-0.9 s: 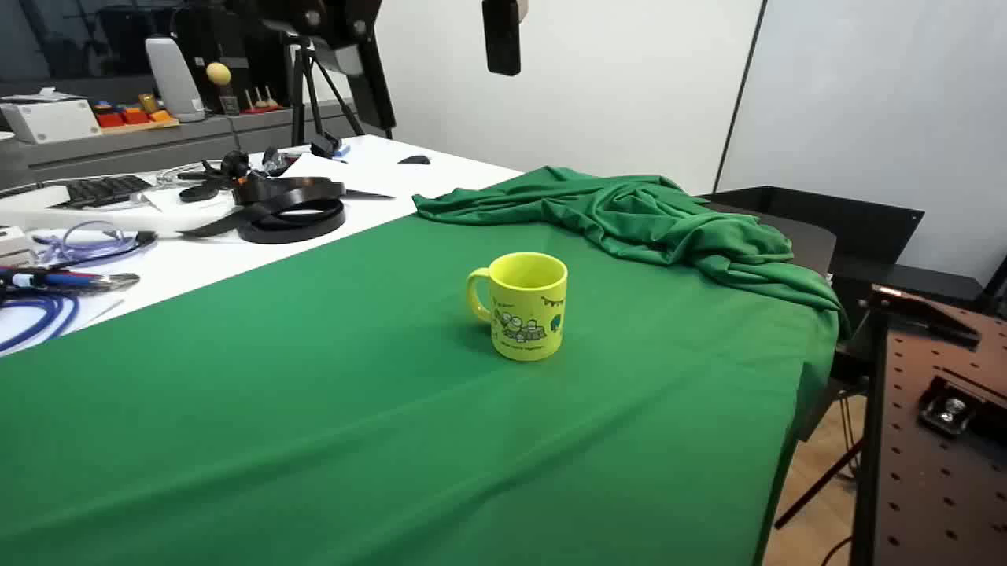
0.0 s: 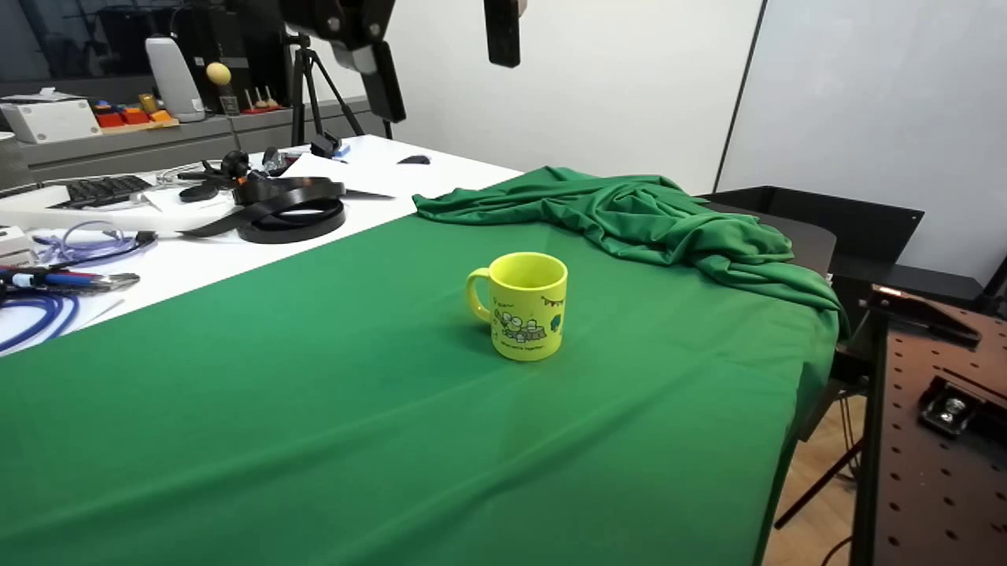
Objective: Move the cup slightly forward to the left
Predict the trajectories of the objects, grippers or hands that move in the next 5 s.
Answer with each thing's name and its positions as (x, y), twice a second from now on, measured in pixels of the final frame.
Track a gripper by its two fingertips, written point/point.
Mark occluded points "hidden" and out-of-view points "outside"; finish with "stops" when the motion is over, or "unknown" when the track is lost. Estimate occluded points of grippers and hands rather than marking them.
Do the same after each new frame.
yellow-green mug: (524, 305) (524, 305) (524, 305) (524, 305) (524, 305) (524, 305) (524, 304) (524, 301) (506, 286) (457, 255) (424, 265)
black two-finger gripper: (390, 119)/(505, 66) (381, 147)/(485, 104) (373, 174)/(465, 143) (381, 206)/(464, 180) (423, 249)/(501, 217) (458, 286)/(526, 254) (479, 301)/(528, 275) (494, 299)/(514, 287) (481, 285)/(491, 277) (431, 253)/(441, 246) (397, 264)/(408, 257)

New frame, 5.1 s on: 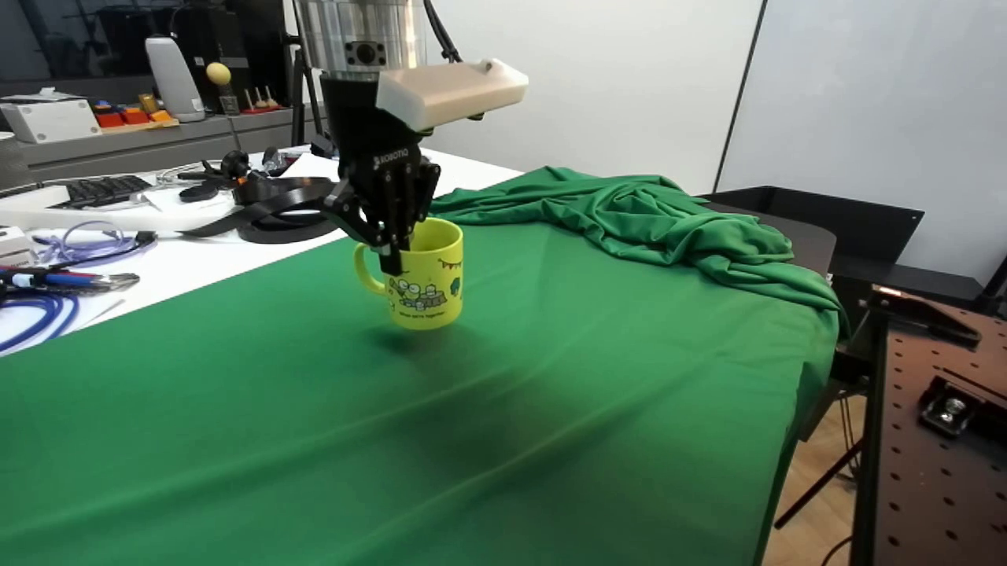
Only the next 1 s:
yellow-green mug: (419, 274) (417, 307) (417, 312)
black two-finger gripper: (390, 274)/(403, 266) (389, 294)/(400, 288) (361, 287)/(404, 260)

